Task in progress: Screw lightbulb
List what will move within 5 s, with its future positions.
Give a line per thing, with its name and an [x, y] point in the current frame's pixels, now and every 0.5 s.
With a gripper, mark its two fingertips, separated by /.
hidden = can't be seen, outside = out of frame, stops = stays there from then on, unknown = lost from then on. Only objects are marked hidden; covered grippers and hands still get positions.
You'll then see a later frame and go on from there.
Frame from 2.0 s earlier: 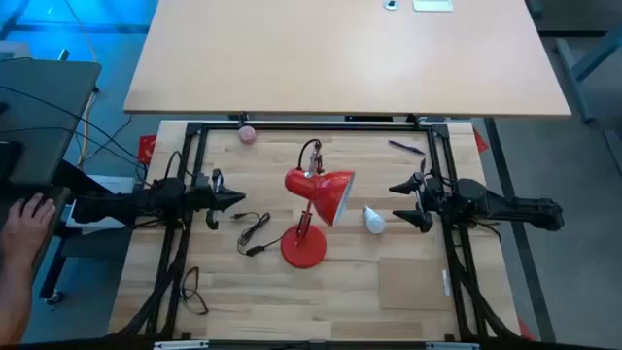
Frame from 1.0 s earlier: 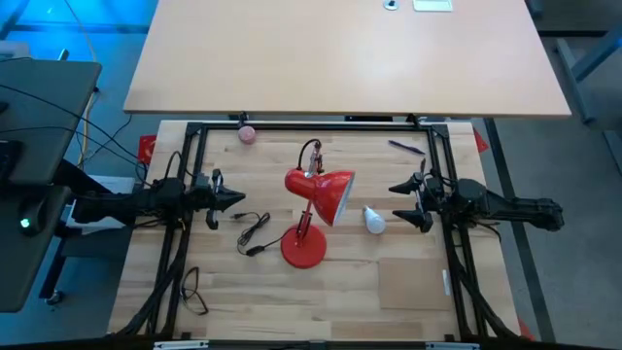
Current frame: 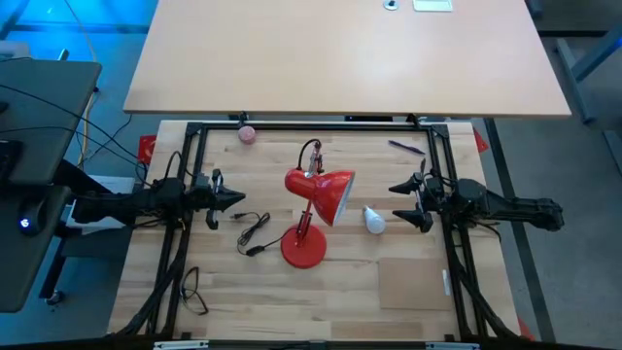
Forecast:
robot's left gripper: [246, 197]/[246, 197] [246, 197]/[246, 197] [246, 197]/[246, 197] [246, 197]/[246, 197] [246, 197]/[246, 197] [234, 176]/[234, 176] [243, 185]/[243, 185] [265, 215]/[264, 223] [289, 224]/[294, 232] [295, 200]/[307, 208] [304, 203]/[318, 210]
robot's right gripper: [392, 211]/[388, 190] [392, 211]/[388, 190] [428, 162]/[417, 147] [427, 122]/[406, 124] [397, 121]/[388, 120] [362, 130]/[365, 128] [379, 124]/[379, 124] [380, 125]/[380, 125] [381, 129]/[381, 129] stops

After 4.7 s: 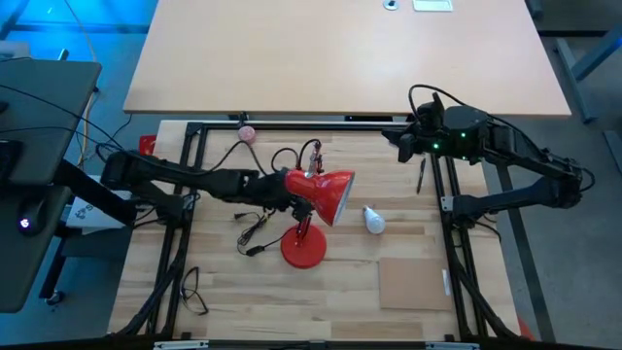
red desk lamp: [313, 206] [302, 205] [291, 203] [282, 202] [284, 202] stops
robot's left gripper: [303, 199]/[315, 208] [305, 201]/[316, 206] [303, 207]/[305, 208] [288, 231]/[289, 232] [288, 236]/[289, 237] [287, 235]/[288, 236] [288, 240]/[289, 241] [293, 237]/[293, 238] [293, 238]/[293, 239] [293, 237]/[293, 239] [286, 225]/[286, 227]
robot's right gripper: [382, 132]/[382, 131] [382, 132]/[382, 132] [384, 131]/[384, 131] [391, 129]/[392, 129] [391, 159]/[391, 159] [358, 183]/[361, 181] [330, 174]/[330, 168] [316, 185]/[314, 176] [313, 184]/[313, 179] [315, 183]/[314, 182] [319, 185]/[319, 184]

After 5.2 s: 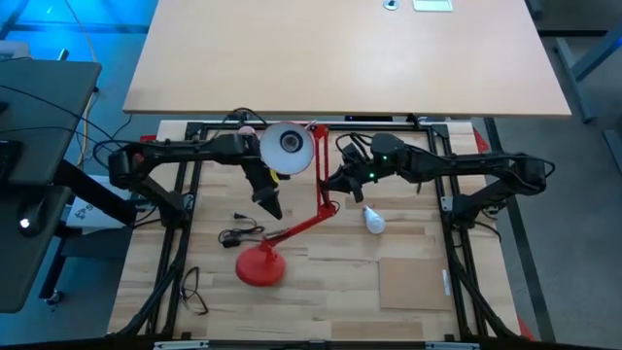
red desk lamp: [288, 198] [290, 195] [290, 193] [290, 196] [292, 194] [293, 193] [293, 193] [293, 193] [300, 209] [300, 217] [297, 221]
robot's left gripper: [280, 217]/[279, 219] [277, 201]/[276, 205] [270, 222]/[270, 226] [275, 223]/[275, 227] [275, 223]/[275, 227] [281, 216]/[281, 220] [303, 202]/[303, 202] [317, 207]/[317, 207] [305, 234]/[305, 234] [287, 241]/[287, 241] [269, 231]/[269, 231]
robot's right gripper: [321, 187]/[320, 186] [328, 187]/[328, 187] [326, 189]/[327, 189] [326, 189]/[330, 189] [323, 194]/[333, 194] [343, 174]/[353, 172] [359, 164]/[369, 163] [377, 161]/[386, 159] stops

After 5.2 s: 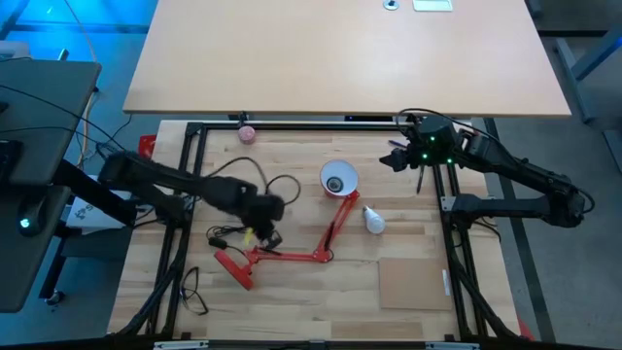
red desk lamp: [296, 223] [297, 223] [298, 221] [314, 209] [314, 209] [314, 209] [309, 206] [302, 202] stops
robot's left gripper: [269, 238]/[269, 238] [235, 293]/[235, 293] [234, 273]/[234, 273] [223, 229]/[223, 229] [259, 223]/[259, 223] [272, 256]/[272, 256] [264, 264]/[264, 264] [234, 229]/[234, 229] [255, 203]/[255, 203] [272, 213]/[272, 213] [261, 248]/[261, 248]
robot's right gripper: [379, 160]/[389, 157] [380, 161]/[390, 158] [380, 161]/[390, 158] [380, 160]/[389, 157] [379, 158]/[388, 155] [379, 158]/[389, 156] [379, 158]/[389, 156] [380, 156]/[390, 154] [370, 156]/[378, 155] [358, 156]/[358, 156] [354, 156]/[354, 156]

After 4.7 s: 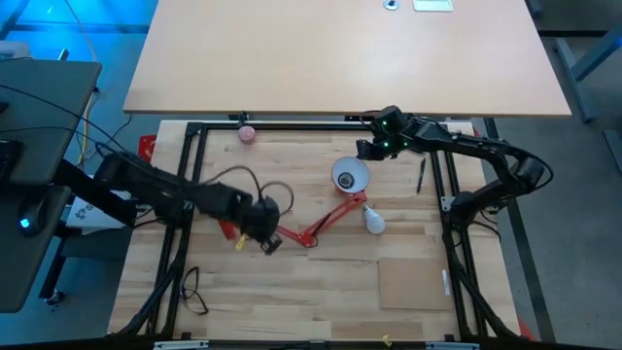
red desk lamp: [301, 201] [296, 205] [290, 211] [286, 207] [286, 204] [290, 201] stops
robot's left gripper: [270, 236]/[270, 236] [259, 240]/[259, 240] [253, 229]/[253, 229] [247, 214]/[247, 214] [248, 201]/[248, 201] [255, 194]/[255, 194] [249, 199]/[249, 199] [248, 204]/[248, 204] stops
robot's right gripper: [356, 158]/[356, 158] [354, 156]/[354, 156] [350, 180]/[350, 180] [349, 201]/[349, 201] [350, 211]/[350, 211] [357, 210]/[357, 210] [356, 190]/[356, 190] [347, 183]/[347, 179] [371, 203]/[374, 184] [384, 223]/[398, 213] [373, 222]/[387, 213]

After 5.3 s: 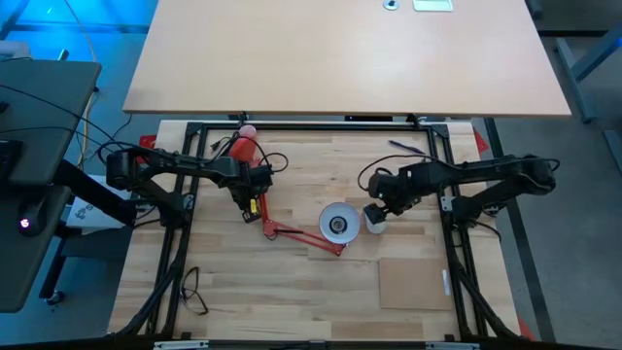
white lightbulb: [374, 221] [374, 221] [374, 221] [373, 220] [372, 219] [375, 216] [375, 216] [375, 216] [371, 205] [361, 186] [345, 183]
robot's left gripper: [249, 205]/[249, 205] [249, 205]/[249, 205] [249, 205]/[249, 205] [250, 204]/[250, 204] [249, 204]/[249, 204] [247, 205]/[247, 205] [244, 207]/[244, 207] [244, 207]/[244, 207] [241, 197]/[241, 197] [279, 156]/[281, 163] [319, 158]/[311, 181]
robot's right gripper: [373, 219]/[389, 212] [373, 222]/[389, 215] [364, 217]/[380, 210] [369, 225]/[386, 217] [365, 226]/[382, 218] [368, 222]/[383, 212] [369, 219]/[385, 211] [370, 221]/[384, 212] [382, 214]/[394, 205] [358, 196]/[366, 185] [344, 195]/[344, 181]

